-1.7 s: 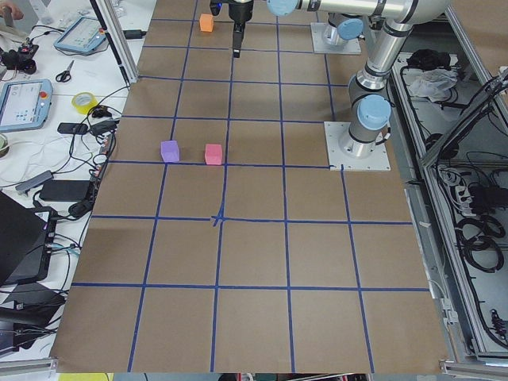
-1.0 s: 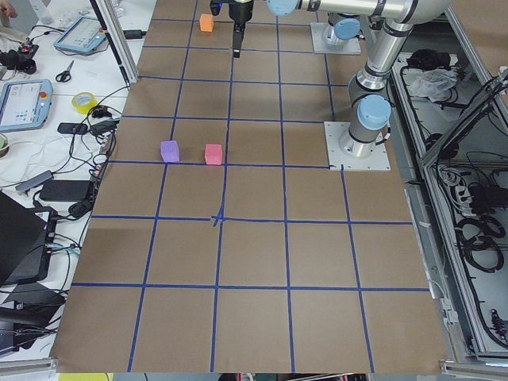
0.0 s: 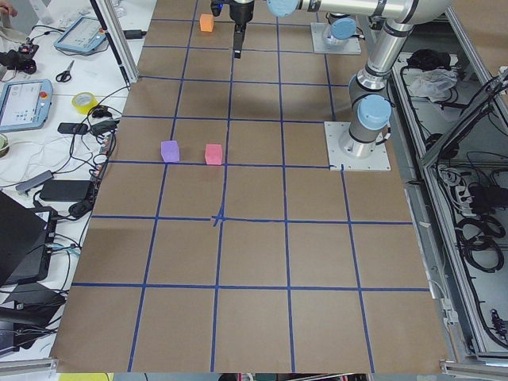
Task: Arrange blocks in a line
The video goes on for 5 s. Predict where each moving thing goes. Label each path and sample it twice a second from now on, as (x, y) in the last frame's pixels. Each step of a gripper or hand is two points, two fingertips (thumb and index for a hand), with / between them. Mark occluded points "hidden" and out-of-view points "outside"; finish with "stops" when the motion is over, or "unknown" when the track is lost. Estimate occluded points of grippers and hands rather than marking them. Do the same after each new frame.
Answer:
orange block: (206, 23) (206, 23) (206, 23) (206, 23) (206, 23) (205, 27) (199, 41) (194, 55) (195, 65) (197, 72) (199, 76)
robot's right gripper: (218, 4)/outside (208, 14)/(211, 3) (203, 20)/(206, 10) (203, 26)/(207, 16) (205, 27)/(207, 19) (204, 26)/(206, 20) (198, 33)/(199, 26) (193, 54)/(193, 47) (194, 71)/(193, 64) (197, 79)/(197, 72) (199, 83)/(200, 76)

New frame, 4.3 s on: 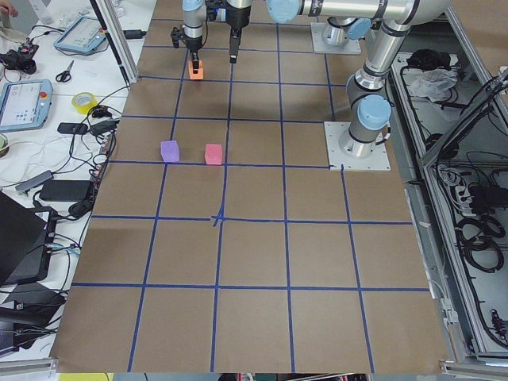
orange block: (196, 70) (198, 74) (200, 78) stops
robot's left gripper: (233, 64)/(235, 49) (233, 64)/(235, 49) (233, 64)/(235, 49) (233, 64)/(235, 49) (232, 64)/(234, 50) (231, 64)/(233, 50) (230, 64)/(231, 49) (227, 63)/(229, 48) (214, 63)/(216, 47) (205, 70)/(208, 56) (200, 78)/(201, 64)
robot's right gripper: (196, 76)/(195, 69) (199, 82)/(199, 75) (200, 84)/(201, 77) (200, 85)/(201, 78) (199, 85)/(201, 78) (199, 86)/(201, 78) (198, 83)/(200, 72) (203, 59)/(206, 47) (219, 27)/(221, 14) (238, 7)/outside outside

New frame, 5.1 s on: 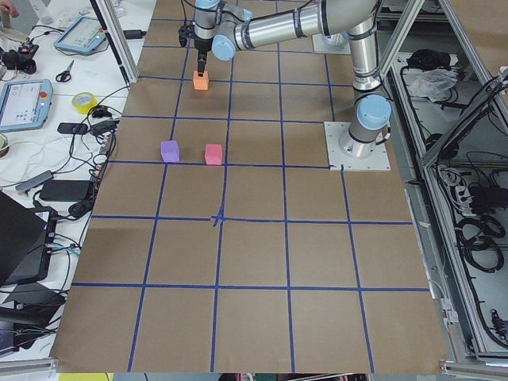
orange block: (201, 80) (201, 80) (201, 80) (202, 80) (202, 80) (202, 79) (200, 77) (197, 82) (190, 98) (186, 113) (187, 128)
human hand: (9, 16)/(17, 16) (9, 15)/(17, 15) (11, 17)/(18, 16) (14, 21)/(23, 20) (17, 26)/(28, 23) (19, 30)/(31, 25) (17, 30)/(29, 25) (16, 31)/(26, 27) (14, 32)/(23, 31) stops
robot's left gripper: (199, 80)/(200, 65) (195, 83)/(195, 69) (196, 86)/(196, 73) (196, 86)/(197, 72) (193, 82)/(194, 69) (199, 87)/(200, 73) (202, 86)/(203, 77) (195, 85)/(196, 76) (187, 100)/(188, 91) (188, 128)/(190, 118) (188, 147)/(192, 137)

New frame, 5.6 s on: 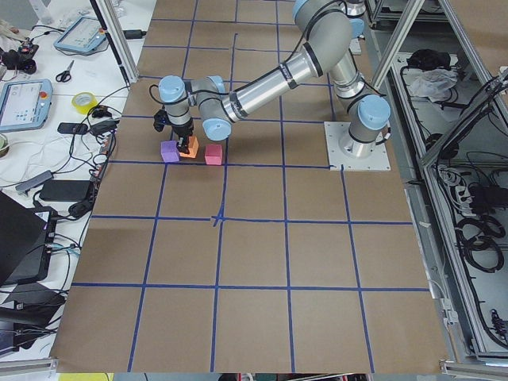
robot's left gripper: (187, 153)/(190, 142) (190, 155)/(192, 144) (191, 157)/(193, 146) (191, 159)/(193, 148) (192, 160)/(194, 150) (192, 161)/(194, 151) (191, 160)/(193, 150) (192, 160)/(193, 150) (192, 161)/(194, 150) (190, 155)/(193, 138) (198, 122)/(203, 105)

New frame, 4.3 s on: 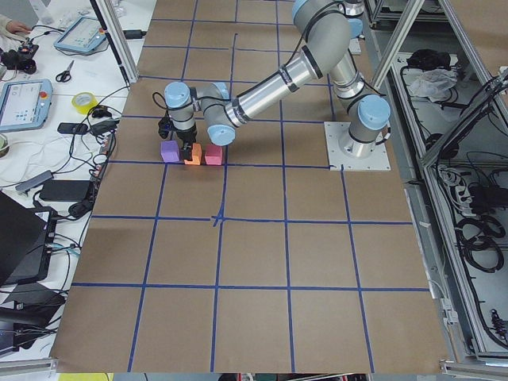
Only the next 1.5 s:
human hand: (21, 32)/(31, 29) (16, 31)/(25, 30) (11, 31)/(19, 30) (10, 31)/(18, 31)
robot's left gripper: (190, 160)/(193, 144) (193, 141)/(197, 124) (207, 95)/(213, 78) (228, 58)/(234, 43)

